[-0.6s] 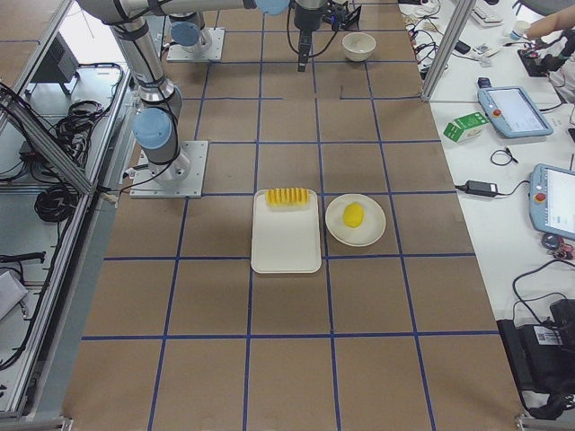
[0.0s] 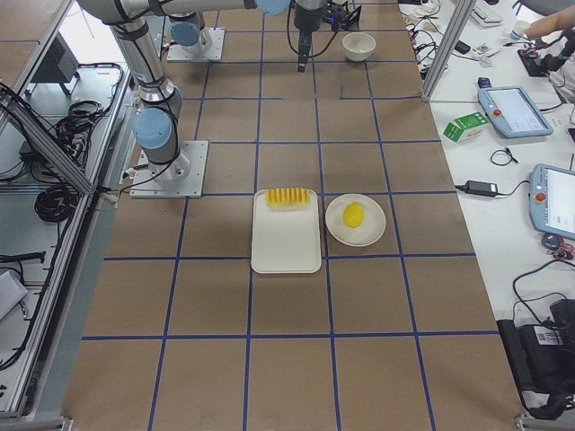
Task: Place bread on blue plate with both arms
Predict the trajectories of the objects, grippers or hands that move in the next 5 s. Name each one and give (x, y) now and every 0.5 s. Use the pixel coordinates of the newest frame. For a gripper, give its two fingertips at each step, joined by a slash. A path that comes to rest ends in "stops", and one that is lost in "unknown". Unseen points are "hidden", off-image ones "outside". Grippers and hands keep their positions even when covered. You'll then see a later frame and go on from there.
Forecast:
ridged yellow bread: (287, 197) (287, 197) (287, 197) (287, 197) (287, 197) (287, 197) (292, 187) (297, 178) (302, 168) (303, 143) (305, 116)
blue plate: hidden hidden (305, 2) (305, 2) (305, 2) (305, 2) (303, 2) (301, 1) (299, 1) (303, 23) (307, 47)
left gripper: (301, 72)/(302, 67) (303, 100)/(304, 95) (305, 129)/(305, 123) (303, 155)/(304, 149) (299, 180)/(299, 173) (295, 206)/(295, 198) (299, 195)/(299, 187) (304, 184)/(304, 177) (309, 173)/(309, 167) (310, 146)/(310, 141) (310, 119)/(311, 114)

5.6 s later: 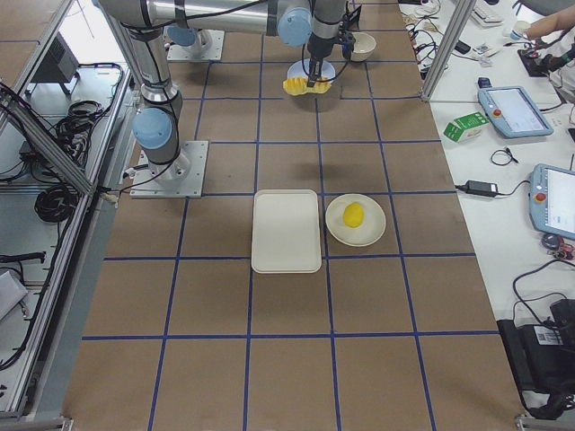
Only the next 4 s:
blue plate: (311, 74) (310, 88) (309, 93) stops
left gripper: (311, 88)/(312, 84) (314, 82)/(314, 78) (315, 81)/(315, 77) (314, 83)/(314, 79) (313, 89)/(313, 84) (312, 92)/(312, 86) (309, 85)/(309, 80) (304, 81)/(305, 76) (298, 79)/(299, 75)
right gripper: (312, 61)/(312, 64) (310, 75)/(310, 77) (310, 79)/(310, 82) (310, 78)/(310, 82) (313, 67)/(313, 67) (314, 56)/(314, 53) (312, 44)/(312, 41) (310, 37)/(310, 33) (307, 33)/(307, 29)

